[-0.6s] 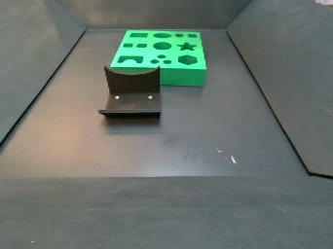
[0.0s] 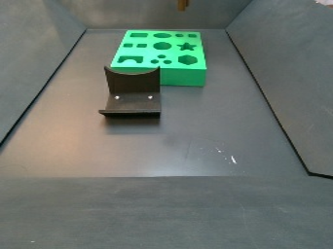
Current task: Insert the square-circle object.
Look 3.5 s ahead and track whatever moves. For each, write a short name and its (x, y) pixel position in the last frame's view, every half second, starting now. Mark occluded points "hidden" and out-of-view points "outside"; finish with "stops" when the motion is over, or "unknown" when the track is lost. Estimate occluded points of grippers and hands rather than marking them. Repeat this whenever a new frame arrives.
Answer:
brown two-pronged square-circle peg: (183, 4) (185, 6) (188, 7) (189, 9) (187, 11) (185, 13) (186, 14) (188, 14)

